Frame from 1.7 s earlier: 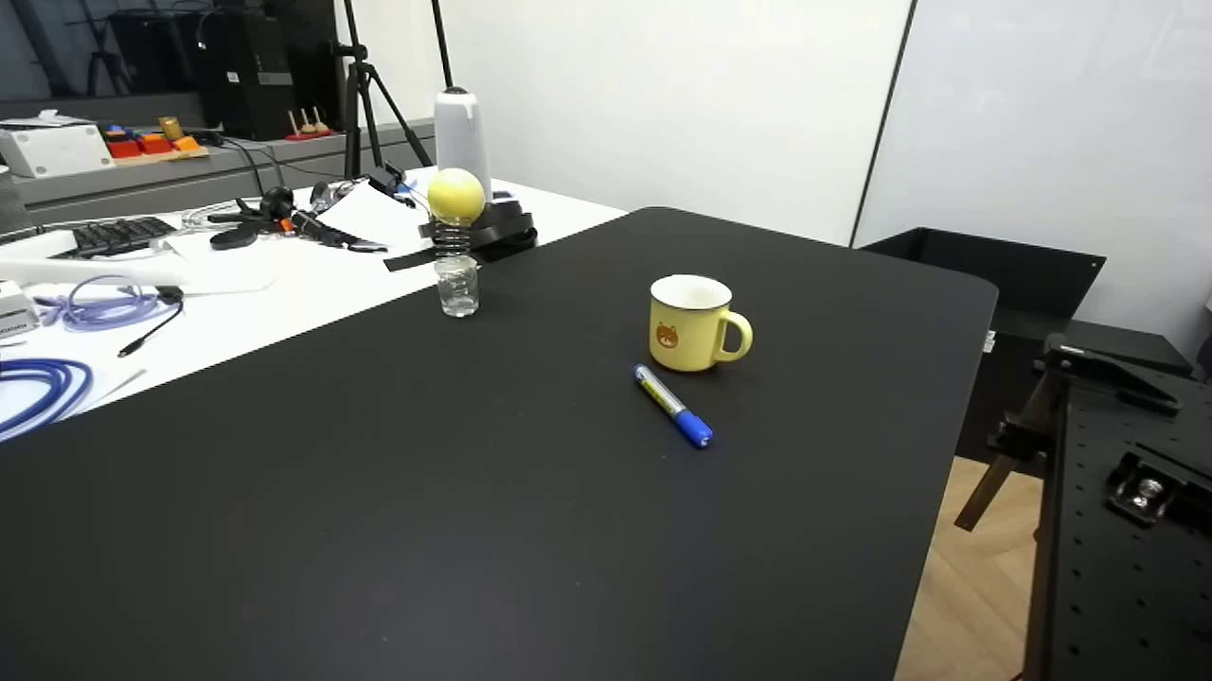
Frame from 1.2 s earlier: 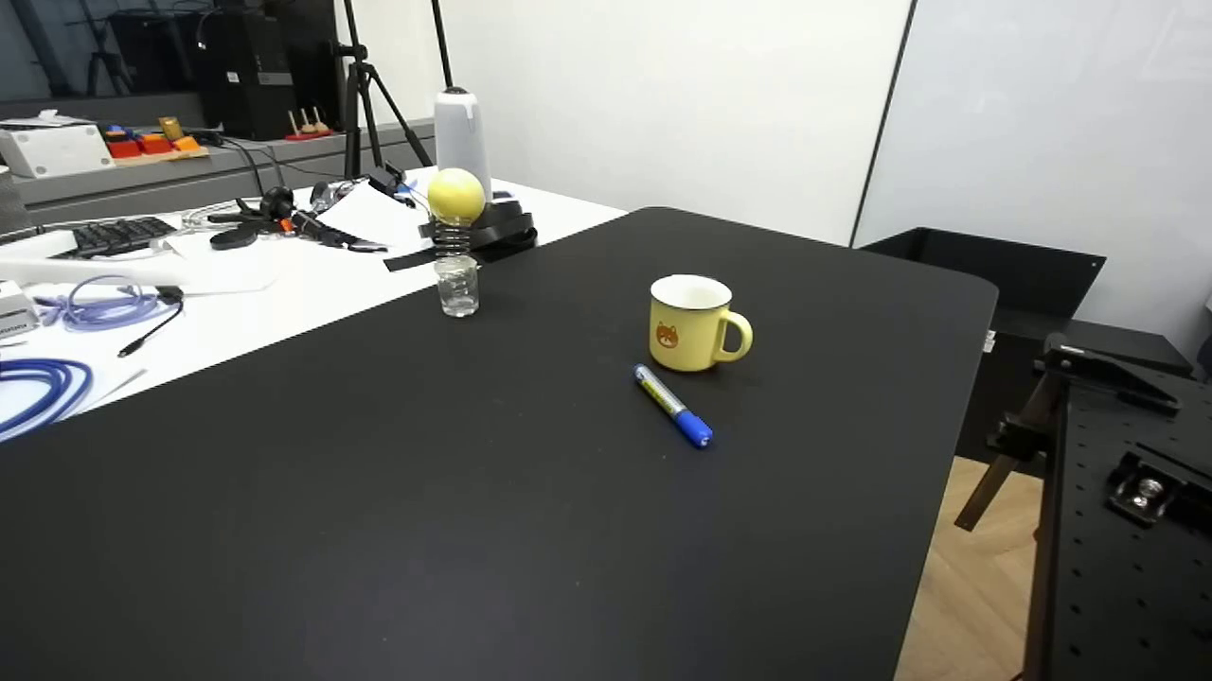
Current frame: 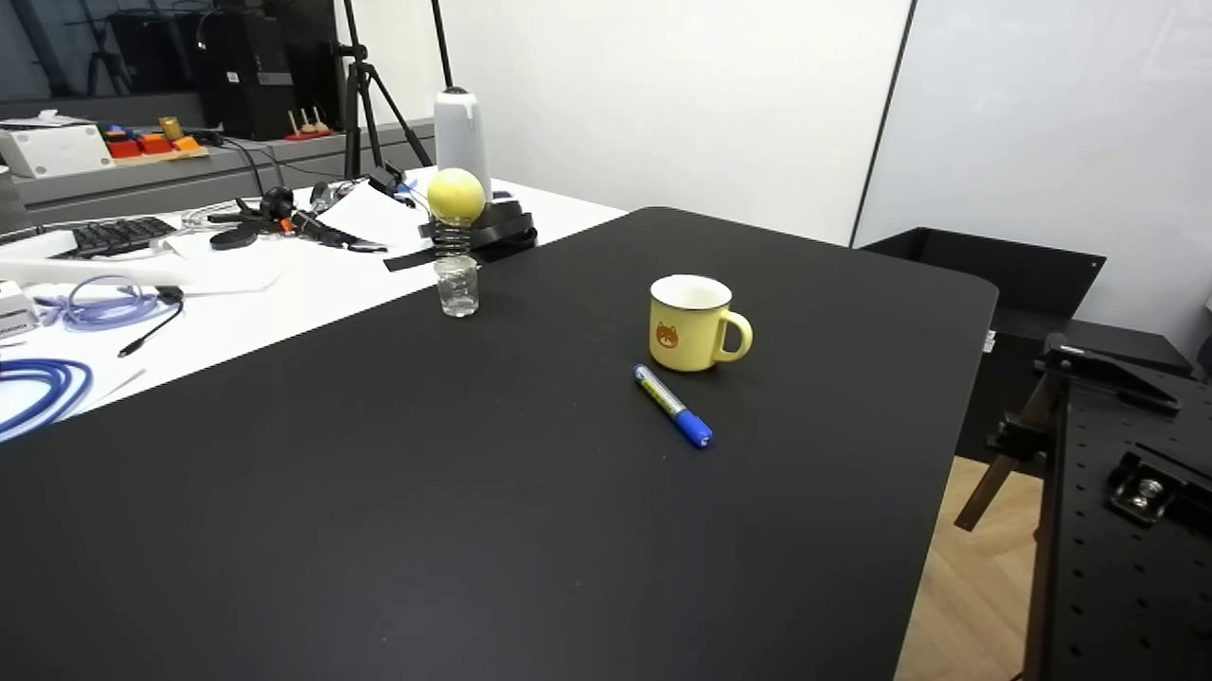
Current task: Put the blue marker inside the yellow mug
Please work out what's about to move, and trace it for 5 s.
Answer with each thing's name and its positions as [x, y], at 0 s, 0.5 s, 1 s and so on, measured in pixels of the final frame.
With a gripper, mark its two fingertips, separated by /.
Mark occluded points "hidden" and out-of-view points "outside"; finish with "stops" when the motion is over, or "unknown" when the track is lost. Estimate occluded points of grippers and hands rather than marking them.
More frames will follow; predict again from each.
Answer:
gripper: outside [720, 81]/[630, 64] [708, 188]/[629, 192] [694, 240]/[616, 255] [695, 252]/[620, 271] [667, 307]/[599, 336] [642, 345]/[574, 376] [645, 372]/[570, 401] [686, 370]/[603, 393] [729, 384]/[644, 397] [738, 376]/[655, 388]

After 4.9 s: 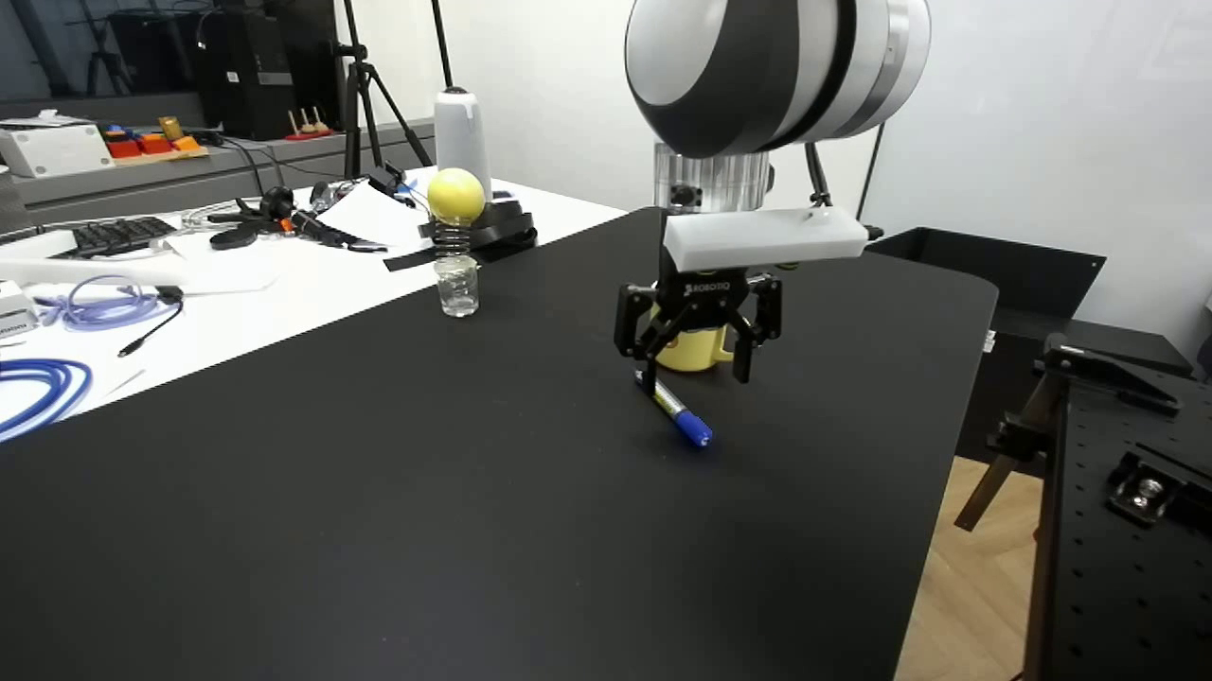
blue marker: [672, 405] [672, 405] [672, 405] [672, 405] [672, 405] [671, 406] [667, 405] [645, 376] [609, 298] [622, 216] [673, 192]
gripper: [737, 378]/[654, 390] [726, 369]/[646, 382] [724, 370]/[644, 383] [724, 370]/[645, 384] [719, 384]/[641, 399] [694, 404]/[643, 414] [672, 398]/[654, 401] [655, 377]/[637, 379] [606, 287]/[588, 286] [622, 198]/[605, 195] [688, 170]/[673, 169]

